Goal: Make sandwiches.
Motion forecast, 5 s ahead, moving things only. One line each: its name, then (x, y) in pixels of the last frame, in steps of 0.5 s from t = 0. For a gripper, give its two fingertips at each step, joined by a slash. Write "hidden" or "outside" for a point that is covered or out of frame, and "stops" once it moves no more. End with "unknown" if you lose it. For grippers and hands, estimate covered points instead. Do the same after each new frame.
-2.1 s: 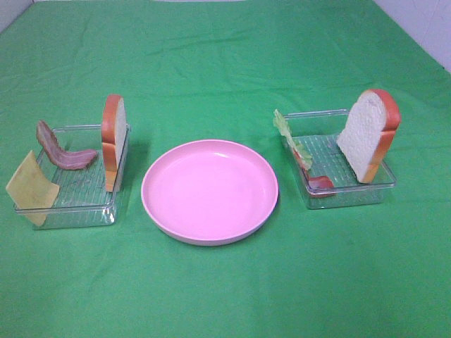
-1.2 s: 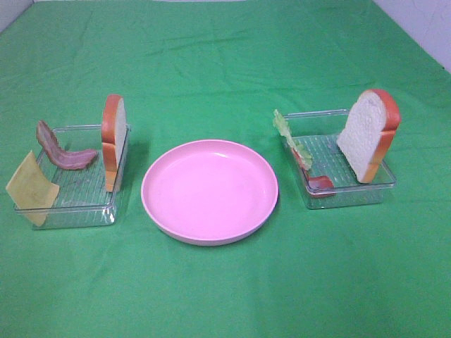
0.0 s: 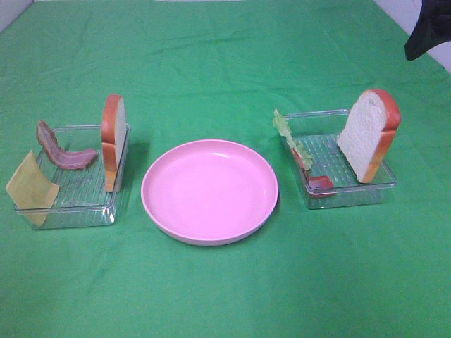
white bread slice: (369, 135) (369, 135) (369, 135) (369, 135) (369, 130) (373, 84) (291, 68) (226, 100) (194, 157) (199, 165) (203, 173)
right gripper: (409, 58)/(450, 62) (382, 76)/(448, 80) (354, 108)/(414, 114) (360, 119)/(397, 118) (369, 117)/(390, 112) (377, 70)/(397, 64) (296, 51)/(317, 46) (230, 83)/(250, 78) (194, 141)/(215, 136) (189, 144)/(225, 141) (183, 147)/(236, 147)

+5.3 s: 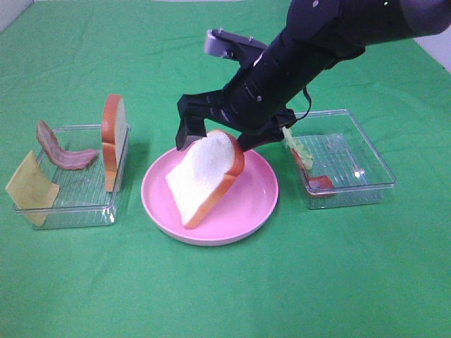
white bread slice: (205, 177) (212, 190) stops
pale green lettuce leaf: (292, 140) (292, 140) (292, 140) (292, 140) (292, 140) (292, 140) (293, 141) (298, 141) (302, 126) (315, 72) (286, 48)
right gripper: (180, 149)/(241, 150) (207, 96)/(273, 86) (272, 100)/(342, 75) (272, 83)/(341, 58) (267, 110)/(329, 97) (260, 128)/(318, 120) (258, 141)/(307, 134) (287, 136)/(299, 133) (299, 121)/(303, 118) (313, 66)/(318, 62) (285, 41)/(290, 36)

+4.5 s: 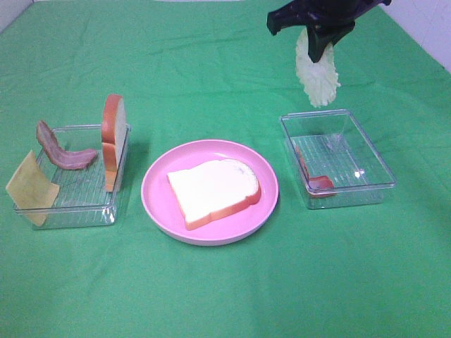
pale green lettuce leaf: (316, 68) (280, 51) (188, 99) (177, 159) (192, 184) (200, 183) (208, 182) stops
right gripper: (314, 62)/(319, 57) (278, 44)/(284, 39) (185, 92)/(191, 87) (171, 153)/(177, 147) (190, 175)/(194, 168) (199, 173)/(203, 167) (208, 172)/(212, 165) (209, 173)/(239, 147) (210, 135)/(251, 104) (266, 46)/(317, 28) (298, 45)/(354, 31)

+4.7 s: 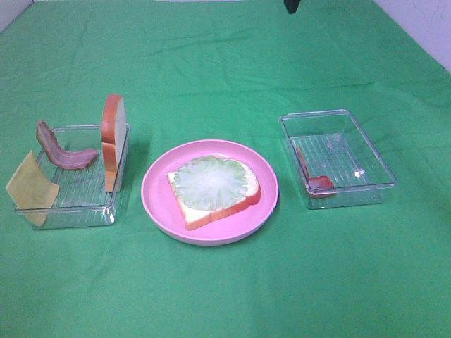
reddish bacon strip: (311, 175) (311, 175) (311, 175) (311, 175) (311, 175) (312, 175) (314, 175) (319, 166) (328, 137) (292, 121) (243, 134)
right gripper: (291, 13)/(345, 0) (302, 62)/(358, 47) (312, 111)/(370, 94) (295, 144)/(349, 131) (282, 172)/(333, 160) (282, 168)/(329, 159) (301, 167)/(312, 165) (312, 159)/(320, 156) (325, 127)/(332, 122) (290, 108)/(298, 102) (244, 119)/(252, 114)

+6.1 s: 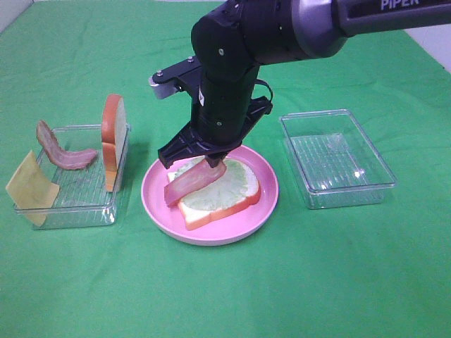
reddish bacon strip: (195, 181) (208, 178) (216, 179) stops
right gripper: (213, 167)/(218, 161) (227, 167)/(234, 158) (216, 185)/(263, 149) (238, 165)/(294, 124) (260, 144)/(325, 99) (281, 125)/(354, 76) outside outside outside outside outside

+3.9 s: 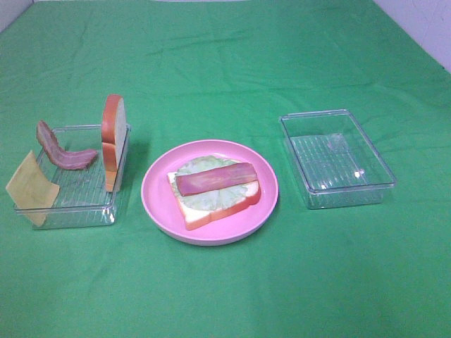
left gripper: outside outside outside outside outside outside outside outside outside (23, 103)/(0, 110) (55, 122)/(0, 129)

